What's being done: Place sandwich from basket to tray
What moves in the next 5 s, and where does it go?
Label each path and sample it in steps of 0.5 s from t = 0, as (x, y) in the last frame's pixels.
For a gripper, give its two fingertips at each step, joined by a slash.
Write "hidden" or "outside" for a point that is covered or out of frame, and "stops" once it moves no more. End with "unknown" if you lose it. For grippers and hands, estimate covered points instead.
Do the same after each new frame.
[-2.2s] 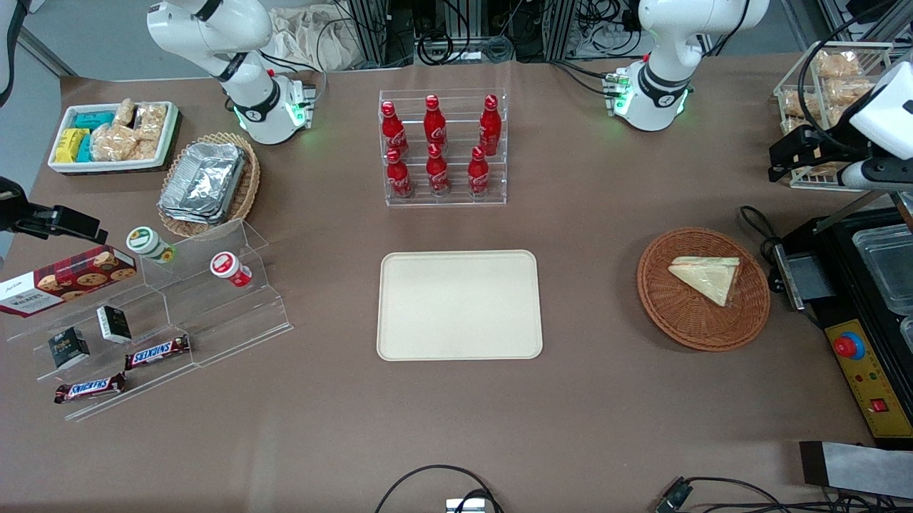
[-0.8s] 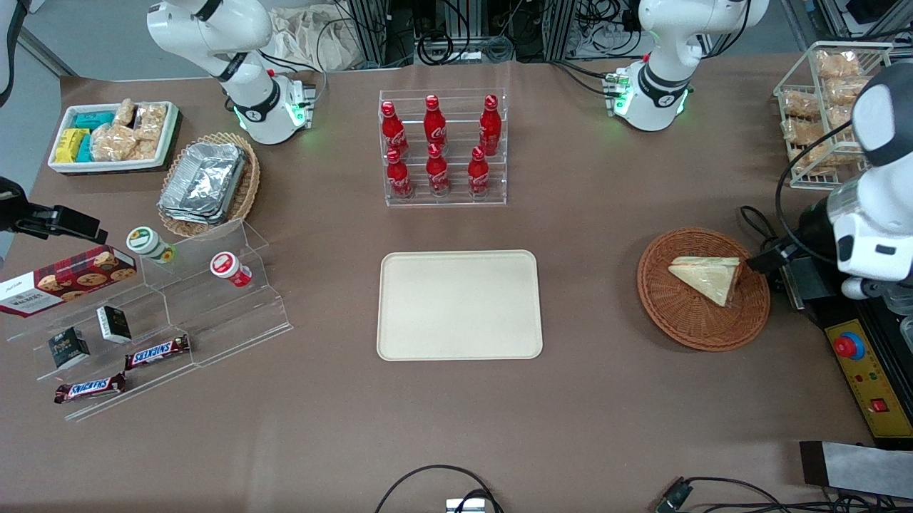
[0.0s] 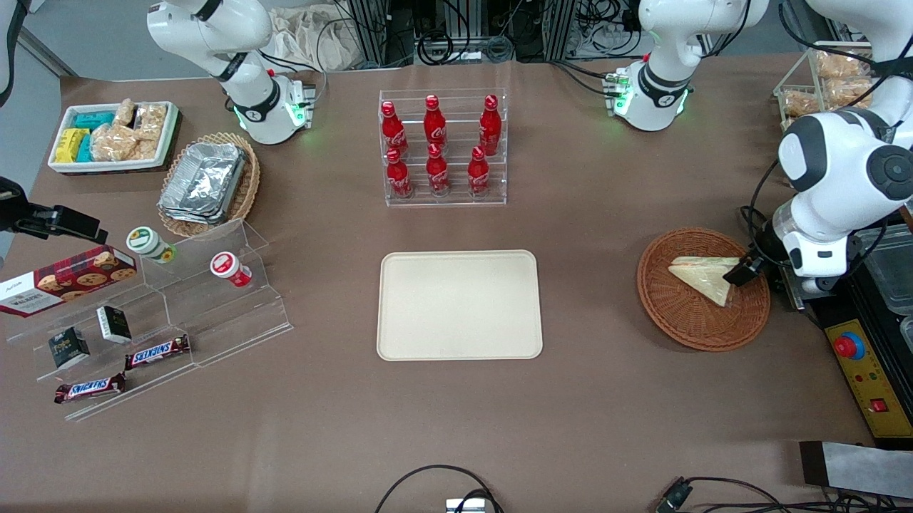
triangular sandwich: (709, 276) (709, 276) (709, 276) (709, 276) (709, 276) (711, 274) (714, 271) (697, 268) (670, 265) (638, 264) (598, 272)
gripper: (728, 279)/(752, 249) (731, 279)/(752, 249) (723, 279)/(743, 251) (718, 280)/(736, 253) (714, 282)/(731, 257) (717, 276)/(724, 267) (722, 270)/(727, 266) (724, 258)/(730, 257) (679, 255)/(686, 256) (643, 253)/(650, 253) (603, 264)/(609, 265)

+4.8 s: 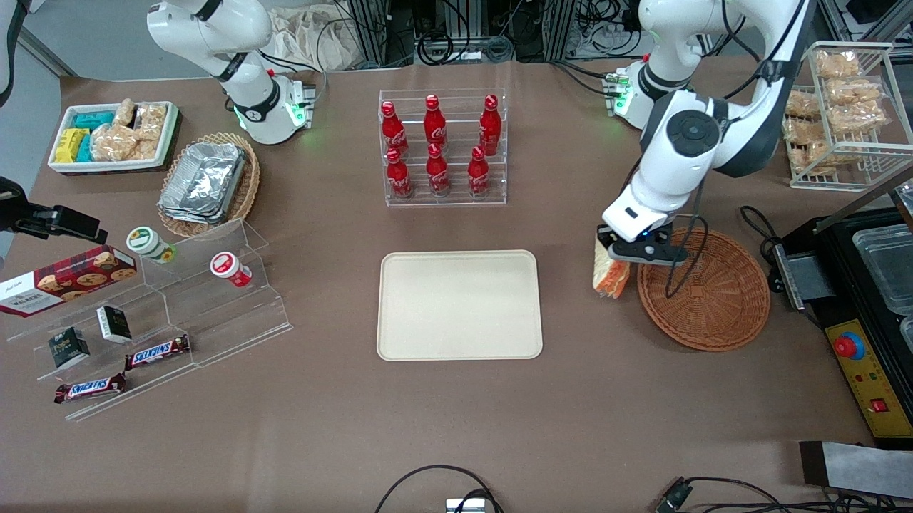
triangular sandwich: (611, 268) (574, 281) (540, 288) (520, 290) (509, 290) stops
gripper: (615, 259)/(622, 259) (575, 271)/(581, 270) (540, 281)/(546, 280) (523, 282)/(529, 282) (505, 285)/(511, 285) (506, 288)/(513, 288) (500, 290)/(520, 290) (500, 302)/(528, 301) (524, 315)/(561, 308) (560, 324)/(604, 308) (607, 321)/(655, 306)

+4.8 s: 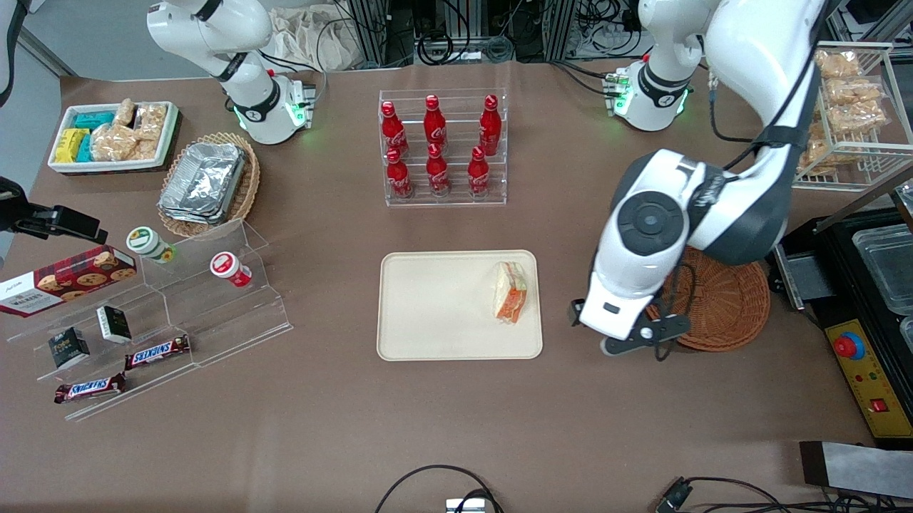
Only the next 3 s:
gripper: (586, 322)/(633, 306) (626, 322)/(675, 307) (687, 296)/(741, 288) (742, 261)/(801, 256) (791, 212)/(856, 209) (789, 183)/(854, 183) (774, 183)/(836, 184)

